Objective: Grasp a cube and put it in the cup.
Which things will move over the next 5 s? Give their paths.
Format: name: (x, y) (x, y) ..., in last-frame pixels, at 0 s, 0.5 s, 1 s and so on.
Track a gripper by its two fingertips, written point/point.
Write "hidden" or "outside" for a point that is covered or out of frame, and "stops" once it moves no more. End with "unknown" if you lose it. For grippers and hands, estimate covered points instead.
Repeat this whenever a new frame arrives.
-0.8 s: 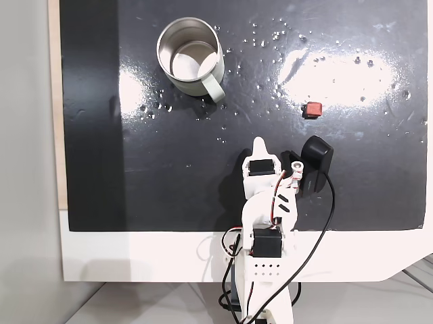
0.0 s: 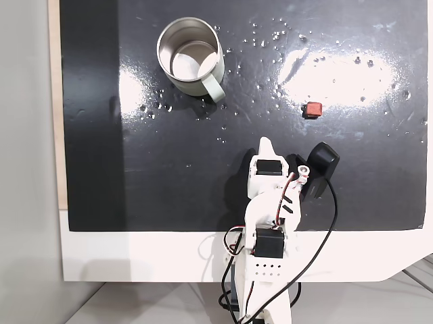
gripper: (270, 141)/(270, 141) (278, 133)/(278, 133) (291, 128)/(291, 128) (315, 114)/(315, 114) (316, 117)/(316, 117) (316, 121)/(316, 98) (319, 121)/(319, 95) (313, 127)/(312, 105) (314, 128)/(313, 117) (315, 128)/(315, 120) (313, 119)/(313, 110)

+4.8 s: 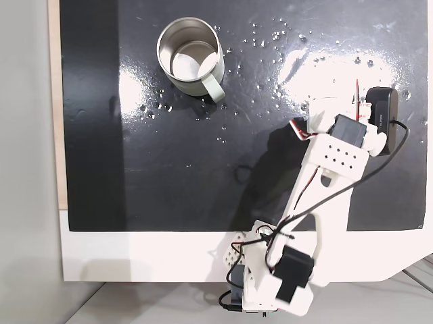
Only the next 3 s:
gripper: (317, 121)/(317, 113) (307, 116)/(306, 106) (292, 97)/(291, 86) (246, 69)/(245, 60) (209, 56)/(207, 47) (185, 60)/(181, 51) (184, 65)/(173, 38)

